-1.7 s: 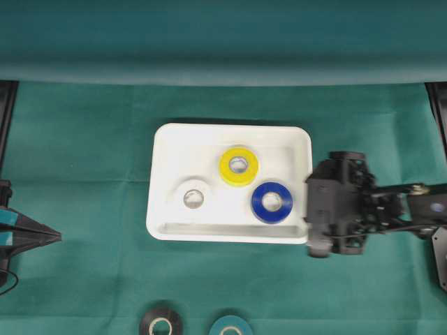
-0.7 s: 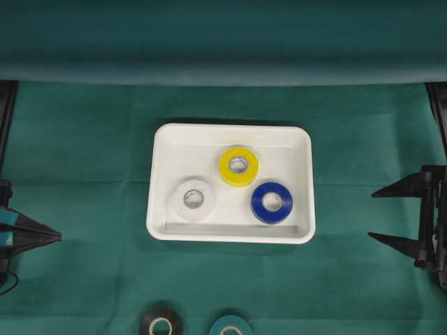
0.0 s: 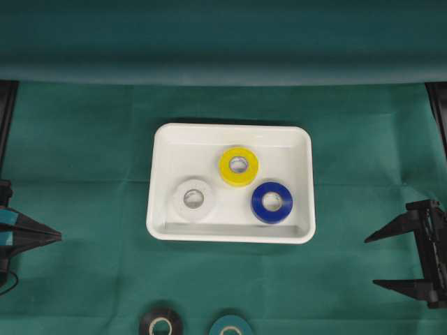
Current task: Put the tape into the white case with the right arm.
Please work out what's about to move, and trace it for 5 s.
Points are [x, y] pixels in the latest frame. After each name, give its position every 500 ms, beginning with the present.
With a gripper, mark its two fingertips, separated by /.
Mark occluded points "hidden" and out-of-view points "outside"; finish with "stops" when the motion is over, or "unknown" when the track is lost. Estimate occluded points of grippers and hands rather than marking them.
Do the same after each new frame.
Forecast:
teal tape roll: [230, 334] [230, 334] [230, 334] [230, 334] [230, 334] [230, 334] [229, 334] [228, 334] [226, 334] [226, 331] [226, 325]
right gripper: [364, 241]/[372, 281] [348, 246]/[357, 286] [306, 259]/[316, 299] [251, 276]/[263, 315] [231, 288]/[244, 326] [214, 299]/[227, 334] [210, 301]/[223, 334] [206, 304]/[219, 334] [211, 318]/[217, 334] [214, 318]/[218, 328] [217, 310]/[221, 319]

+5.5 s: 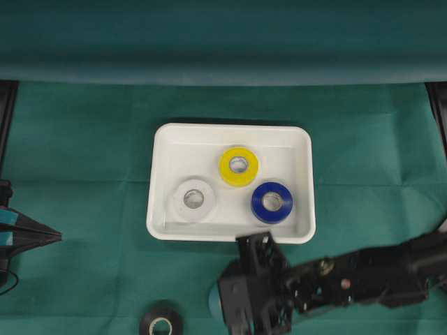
teal tape roll: [230, 301] [239, 227] [239, 214] [238, 204] [232, 207] stops
right gripper: [223, 288]/[226, 297] [236, 211]/[237, 220] [237, 195]/[238, 205] [238, 181]/[238, 196] [239, 173]/[238, 208] [264, 174]/[262, 211] [313, 182]/[311, 219] [335, 198]/[336, 236] [340, 219]/[345, 257] [346, 237]/[356, 275] [302, 246]/[312, 284]

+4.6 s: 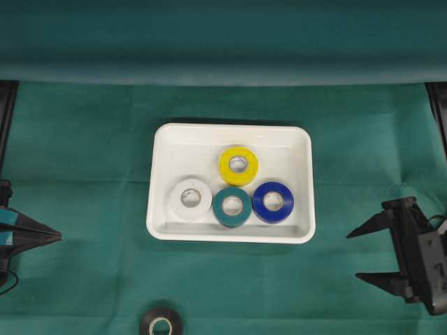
black tape roll: [161, 328] [161, 328] [161, 328] [161, 328] [161, 328] [161, 328] [161, 328] [161, 328] [160, 329] [160, 327] [158, 311]
right gripper: [346, 237]/[355, 275] [296, 247]/[307, 285] [231, 275]/[244, 314] [184, 297]/[198, 334] [162, 318]/[176, 334] [159, 321]/[173, 334] [156, 325]/[170, 334] [154, 329]/[166, 334] [155, 331]/[163, 334] [156, 331]/[160, 334] [155, 319]/[159, 328]

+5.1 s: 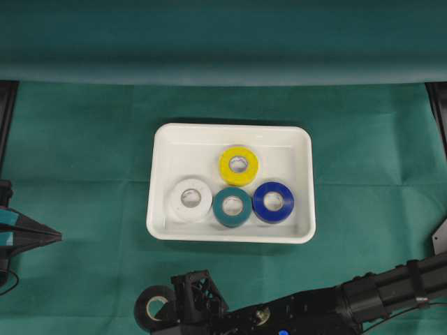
black tape roll: [157, 308] [164, 271] [180, 221] [196, 170] [233, 159] [275, 158] [276, 161] [276, 165] stops
right gripper: [155, 316]/[159, 326] [160, 278]/[163, 288] [176, 226]/[176, 236] [191, 174]/[189, 183] [228, 163]/[226, 172] [270, 162]/[268, 171] [274, 157]/[270, 177] [293, 155]/[286, 190] [328, 172]/[322, 206] [336, 198]/[335, 233] [347, 236]/[354, 273]

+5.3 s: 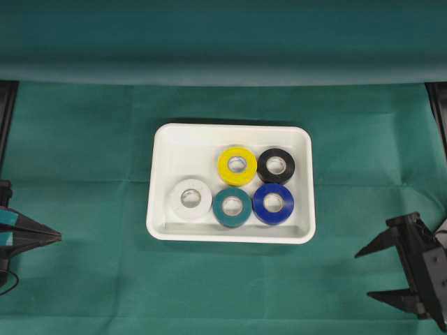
right gripper: [354, 257]/[367, 294] [315, 286]/[330, 310] [276, 315]/[293, 326] [242, 333]/[261, 334] [226, 334]/[244, 334] [223, 334]/[241, 334] [227, 334]/[236, 334] [232, 334]/[236, 334] [234, 334]/[239, 334] [217, 334]/[222, 334] [198, 334]/[201, 334]

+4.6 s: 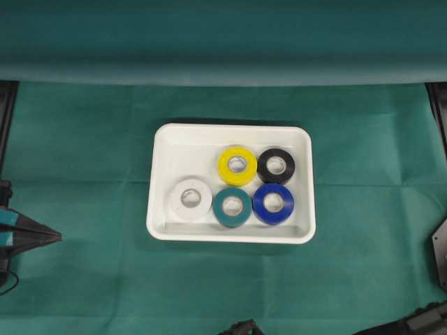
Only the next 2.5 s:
red tape roll: hidden hidden [184, 209] [190, 185] [196, 161] [197, 158]
right gripper: [213, 334]/[218, 334] [194, 333]/[197, 333] [186, 233]/[187, 239] [189, 170]/[189, 179] [196, 144]/[195, 154] [198, 142]/[196, 151]

